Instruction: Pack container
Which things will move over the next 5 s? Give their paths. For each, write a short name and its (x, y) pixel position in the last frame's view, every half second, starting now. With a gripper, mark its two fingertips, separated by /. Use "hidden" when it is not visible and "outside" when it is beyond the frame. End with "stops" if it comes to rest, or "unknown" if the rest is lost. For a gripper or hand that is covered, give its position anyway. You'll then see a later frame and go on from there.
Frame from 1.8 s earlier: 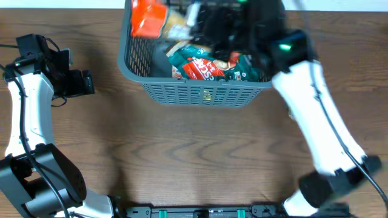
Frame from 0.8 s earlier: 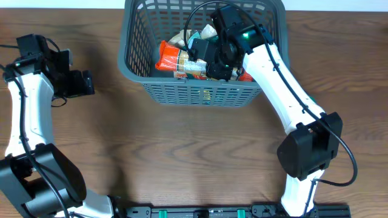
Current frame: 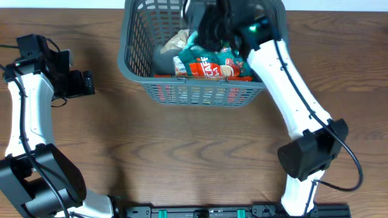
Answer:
small green-lidded jar: hidden (302, 108) (302, 108) (302, 108) (302, 108) (302, 108) (302, 108) (310, 93) (331, 53) (283, 30) (212, 34)
right gripper: (201, 47)/(212, 19) (284, 25)/(287, 5) (300, 55)/(325, 57) (302, 80)/(338, 96) (291, 96)/(324, 112) (284, 106)/(316, 122) (286, 108)/(312, 122) (295, 95)/(317, 106) (314, 61)/(336, 69) (272, 43)/(291, 32) (207, 47)/(220, 26)

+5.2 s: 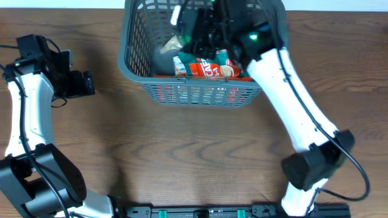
small green-lidded jar: (189, 40) (171, 56) (171, 60) (172, 64) (169, 61) (161, 65) stops
left gripper: (53, 75)/(89, 74) (53, 75)/(89, 74) (53, 75)/(89, 74) (53, 75)/(89, 74) (53, 75)/(89, 74) (53, 75)/(89, 74) (45, 71)/(87, 69) (38, 68)/(85, 64) (72, 84)/(121, 87) (78, 91)/(125, 98) (84, 102)/(131, 111)
right gripper: (186, 52)/(195, 33) (169, 68)/(176, 47) (170, 71)/(178, 51) (171, 75)/(179, 54) (167, 69)/(178, 44) (255, 18)/(264, 1) (298, 23)/(323, 22) (341, 28)/(381, 42) (314, 38)/(359, 51) (291, 76)/(337, 86) (276, 113)/(321, 118)

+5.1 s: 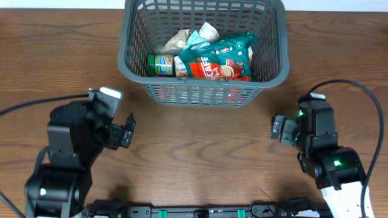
right gripper: (273, 120)/(318, 125) (269, 125)/(312, 130) (269, 126)/(312, 131) (273, 133)/(317, 137) (271, 131)/(314, 132) (266, 123)/(308, 121) (266, 120)/(309, 117) (269, 119)/(313, 118) (273, 118)/(316, 120) stops

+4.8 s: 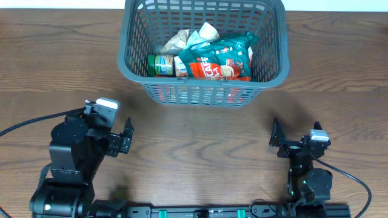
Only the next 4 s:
left gripper: (84, 110)/(130, 117) (85, 111)/(130, 120) (90, 113)/(133, 121) (96, 114)/(136, 122) (101, 115)/(139, 123) (102, 120)/(137, 123) stops

